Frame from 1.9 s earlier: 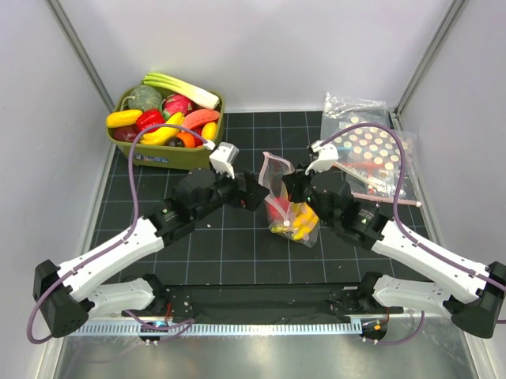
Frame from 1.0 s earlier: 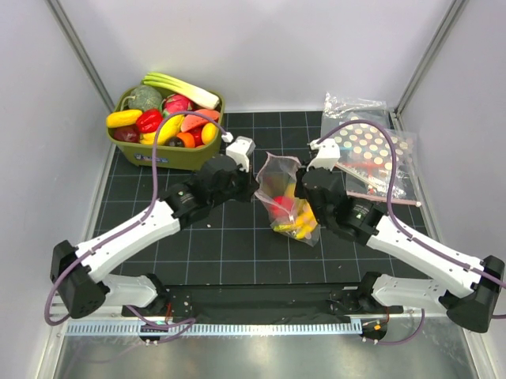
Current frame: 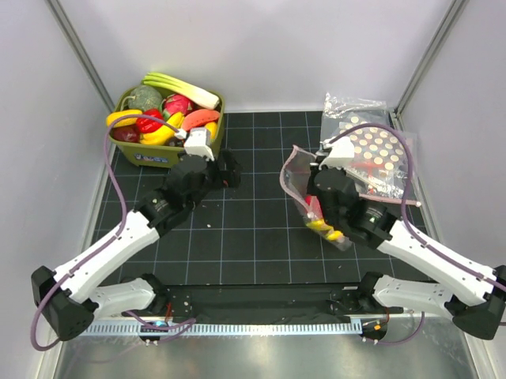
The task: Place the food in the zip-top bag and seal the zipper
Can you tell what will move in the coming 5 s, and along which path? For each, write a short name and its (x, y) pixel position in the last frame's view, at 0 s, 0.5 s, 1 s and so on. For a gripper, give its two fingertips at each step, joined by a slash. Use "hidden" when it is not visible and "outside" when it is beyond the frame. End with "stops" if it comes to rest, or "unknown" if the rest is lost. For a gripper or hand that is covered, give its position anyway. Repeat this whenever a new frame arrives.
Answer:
clear zip-top bag with pink zipper: (315, 199) (308, 199) (301, 200) (300, 201) stops
red bell pepper: (149, 121) hidden hidden hidden hidden hidden hidden (150, 119) (151, 116) (155, 114) (182, 116)
red apple: (315, 206) (303, 207) (294, 207) (294, 208) (294, 208) stops
small yellow banana bunch: (327, 223) (318, 222) (310, 221) stops
robot's left gripper: (212, 166)/(240, 165) (179, 138)/(200, 119) (166, 131)/(174, 106) (157, 131)/(162, 108) (158, 132)/(162, 108) (152, 132)/(156, 107) (145, 128)/(149, 102) (145, 131)/(148, 107) (144, 125)/(146, 110) (149, 123)/(150, 109) (157, 116)/(158, 101)
robot's right gripper: (314, 167)/(315, 167) (311, 168)/(312, 168) (306, 169)/(307, 169) (304, 170)/(304, 170) (302, 171)/(303, 171) (301, 171)/(301, 171) (300, 171)/(301, 171) (300, 171)/(301, 171) (298, 172)/(299, 172) (296, 173)/(296, 173) (294, 174)/(295, 174)

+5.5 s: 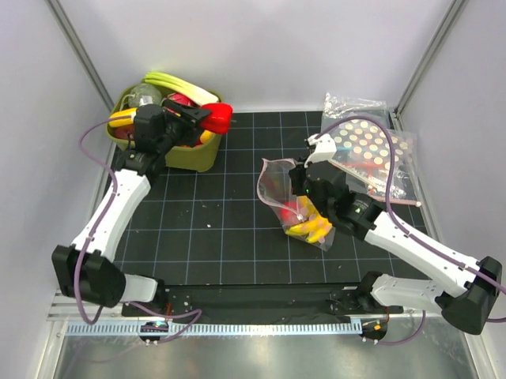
red bell pepper: (215, 118) (259, 160) (273, 175) (284, 187) (287, 189) (285, 192) (285, 194) (289, 192) (292, 190) stops
robot's left gripper: (205, 125)/(209, 112) (245, 163)/(254, 154) (255, 177)/(270, 170) (235, 203)/(260, 198) (227, 220)/(245, 221) (226, 219)/(245, 223) (245, 222)/(268, 226) (249, 178)/(277, 181) (191, 147)/(214, 132) (130, 137)/(139, 111) (119, 115)/(125, 90)
robot's right gripper: (292, 171)/(293, 171) (285, 162)/(285, 162) (285, 163)/(286, 163) (292, 169)/(292, 169) (293, 172)/(293, 172) (289, 173)/(290, 173) (280, 179)/(280, 179) (285, 175)/(285, 175) (291, 175)/(291, 175) stops

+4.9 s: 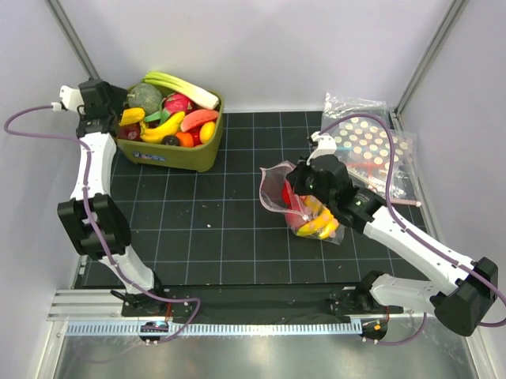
oblong yellow squash: (126, 117) (127, 116) (127, 115) (126, 114) (128, 114) (129, 114) (128, 115) (128, 115) (131, 115) (139, 114) (147, 114)
robot's left gripper: (115, 118)/(121, 92) (129, 128)/(133, 104) (133, 123)/(135, 102) (134, 121)/(134, 113) (136, 123)/(136, 117) (142, 119)/(142, 119) (132, 119)/(130, 99) (117, 123)/(115, 103) (110, 121)/(108, 101) (120, 117)/(117, 98) (129, 115)/(128, 96)

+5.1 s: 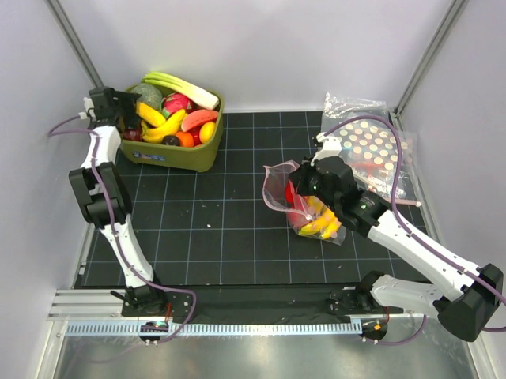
clear zip-top bag with pink zipper: (301, 203) (301, 203) (301, 203) (301, 203) (301, 203) (300, 204) (300, 205) (300, 204) (290, 202) (280, 199) (289, 201)
red bell pepper: (296, 193) (296, 193) (296, 193) (296, 193) (296, 193) (294, 195) (294, 195) (295, 193) (286, 188) (279, 184) (285, 185)
oblong yellow squash: (149, 114) (152, 114) (153, 115) (153, 116) (151, 119) (165, 128) (204, 145) (248, 171) (268, 179) (269, 189) (274, 194)
red apple: (298, 216) (298, 216) (298, 216) (298, 216) (298, 216) (298, 217) (298, 217) (297, 216) (284, 215) (272, 212) (281, 214)
small yellow banana bunch: (320, 220) (320, 220) (320, 220) (320, 220) (320, 220) (320, 221) (321, 221) (320, 220) (305, 220) (290, 219) (304, 219)
robot's left gripper: (140, 115)/(139, 96) (147, 116)/(148, 101) (147, 119)/(147, 107) (146, 121)/(144, 110) (139, 122)/(136, 111) (154, 132)/(151, 122) (193, 141)/(193, 132) (242, 167)/(246, 160) (264, 165)/(272, 162) (263, 165)/(284, 167) (239, 171)/(263, 174)
robot's right gripper: (291, 175)/(292, 175) (291, 175)/(292, 175) (291, 175)/(292, 175) (291, 175)/(291, 175) (290, 176)/(290, 176) (285, 177)/(285, 177) (283, 179)/(283, 179) (288, 176)/(288, 176) (285, 169)/(285, 169) stops

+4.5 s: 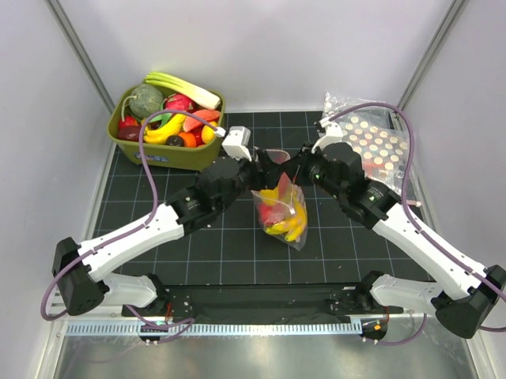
clear zip-top bag with pink zipper: (279, 199) (289, 201) (289, 203) (275, 202) (272, 201) (268, 200) (260, 199) (254, 196) (255, 195) (257, 195) (259, 196)
red bell pepper: (279, 184) (285, 185) (282, 187) (268, 187) (265, 187) (263, 185) (254, 182) (246, 182) (245, 182) (245, 185) (246, 188)
oblong yellow squash: (269, 189) (274, 193) (274, 200) (267, 203) (264, 203) (260, 203) (248, 200) (240, 198) (242, 197) (247, 197) (251, 198)
red apple: (271, 212) (281, 214) (281, 217) (269, 216) (267, 215) (262, 214) (252, 211) (248, 211) (251, 210) (259, 211) (264, 213)
small yellow banana bunch: (289, 220) (303, 219) (304, 220) (293, 219) (291, 219) (288, 217) (278, 213) (271, 207) (275, 203) (277, 208) (280, 212)
robot's left gripper: (264, 164)/(283, 166) (238, 171)/(262, 174) (250, 177)/(256, 178) (238, 172)/(238, 172) (238, 173)/(238, 173) (230, 171)/(230, 171) (216, 168)/(216, 168) (208, 171)/(208, 171) (211, 172)/(211, 172) (212, 170)/(212, 170) (206, 169)/(212, 167)
robot's right gripper: (283, 165)/(283, 165) (284, 169)/(285, 169) (281, 173)/(281, 173) (267, 179)/(275, 177) (266, 182)/(286, 175) (266, 182)/(288, 172) (267, 196)/(286, 182) (251, 220)/(261, 202) (250, 211)/(251, 208) (260, 197)/(260, 197) (265, 197)/(266, 197)

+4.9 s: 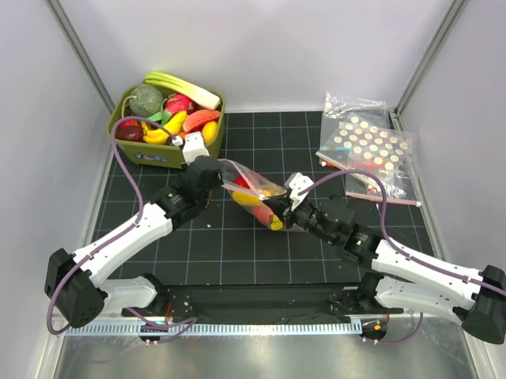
clear zip-top bag with pink zipper: (259, 196) (261, 198) (262, 203) (261, 213) (260, 221) (259, 225) (259, 227) (258, 226) (257, 226) (258, 227) (276, 223)
red bell pepper: (245, 187) (247, 189) (247, 193) (244, 203) (241, 212) hidden hidden hidden (244, 230) (246, 232) (263, 232)
oblong yellow squash: (251, 198) (253, 199) (254, 201) (251, 211) (250, 219) (249, 224) (248, 227) (248, 227) (248, 227) (250, 227) (266, 222)
red apple: (263, 212) (266, 213) (268, 217) (266, 227) (266, 233) (265, 237) (267, 238) (268, 237) (269, 236) (270, 235) (289, 231)
small yellow banana bunch: (279, 212) (282, 213) (285, 217) (287, 226) (286, 231) (285, 234) (284, 235) (284, 233) (284, 231) (286, 232) (300, 232)
robot's left gripper: (210, 169)/(212, 168) (196, 166)/(217, 162) (226, 173)/(249, 185) (244, 189)/(259, 216) (261, 205)/(267, 225) (269, 217)/(269, 220) (268, 217)/(268, 219) (266, 216)/(267, 218) (264, 212)/(264, 215) (267, 218)/(267, 220) (266, 207)/(267, 209)
robot's right gripper: (264, 199)/(264, 198) (272, 195)/(272, 195) (271, 199)/(271, 199) (268, 210)/(268, 210) (266, 220)/(266, 220) (265, 223)/(265, 222) (267, 222)/(270, 213) (262, 225)/(266, 211) (262, 227)/(267, 209) (264, 217)/(264, 216) (283, 202)/(283, 201)

